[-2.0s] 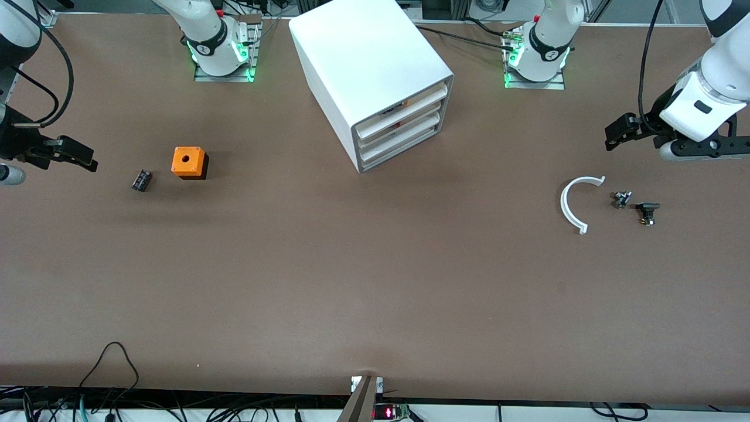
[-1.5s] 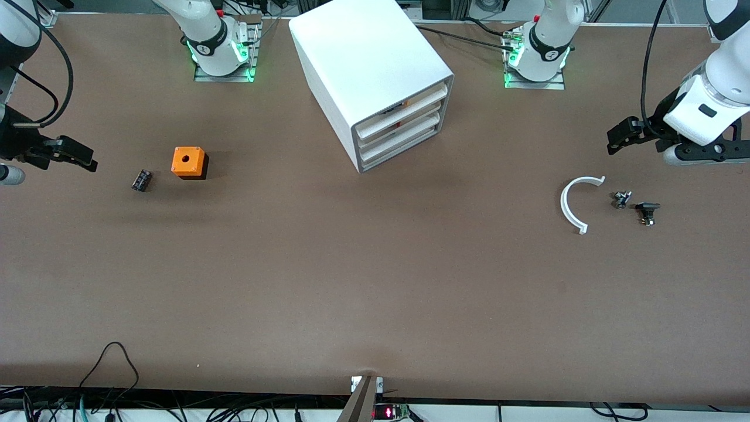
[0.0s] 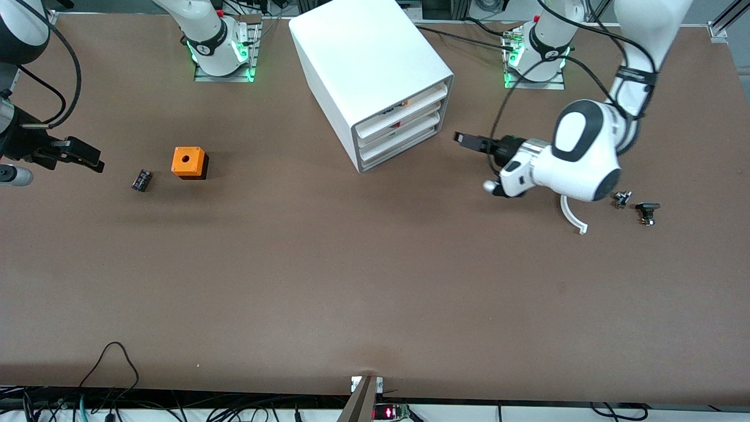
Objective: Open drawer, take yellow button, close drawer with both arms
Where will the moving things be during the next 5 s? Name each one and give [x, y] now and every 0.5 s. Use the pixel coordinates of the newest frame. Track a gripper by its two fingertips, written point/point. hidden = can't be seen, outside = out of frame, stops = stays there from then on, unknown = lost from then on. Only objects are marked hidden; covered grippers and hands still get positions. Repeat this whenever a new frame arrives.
white top drawer: [382, 75] [382, 75] [386, 82] [413, 123] [421, 138] stops
yellow push button with dark body: hidden hidden hidden [421, 142] [429, 156] stops
robot's left gripper: [456, 136]/[478, 141] [423, 104]/[442, 110] [411, 93]/[422, 97] [444, 139]/[449, 140] [455, 163]/[468, 166] [548, 182]/[579, 190] [611, 145]/[655, 148] stops
robot's right gripper: [56, 166]/[100, 169] [60, 166]/[104, 169] [65, 166]/[108, 169] [86, 169]/[129, 168] [175, 188]/[216, 177] [303, 198]/[334, 169] [396, 186]/[411, 154] [413, 186]/[415, 155] [417, 177]/[417, 147] [419, 176]/[418, 147] [419, 174]/[418, 155]

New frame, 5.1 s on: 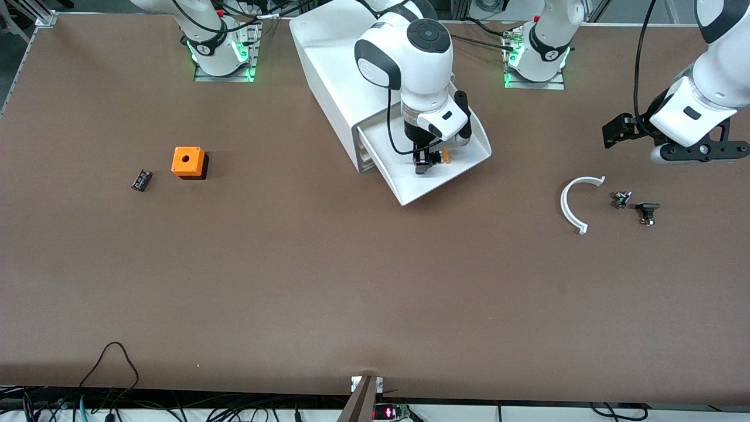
white top drawer: [423, 140] [423, 140] [423, 140] [423, 140] [422, 139] [410, 123] [395, 98] [382, 75] stops
yellow push button with dark body: [434, 158] [436, 158] [420, 169] [300, 243] [231, 258] [195, 254] [189, 250] [184, 247] stops
robot's left gripper: [606, 144]/[652, 143] [603, 146]/[649, 145] [591, 157]/[635, 157] [547, 179]/[587, 175] [471, 198]/[504, 190] [430, 173]/[462, 166] [402, 141]/[433, 137] [398, 135]/[429, 131] [470, 199]/[497, 185] [574, 164]/[612, 158] [600, 147]/[644, 140]
robot's right gripper: [419, 173]/[418, 156] [421, 171]/[421, 157] [400, 180]/[408, 166] [279, 235]/[296, 228] [219, 244]/[235, 242] [184, 240]/[199, 240] [169, 239]/[185, 238] [158, 234]/[192, 231] [153, 228]/[190, 227] [118, 200]/[161, 201] [39, 176]/[84, 184]

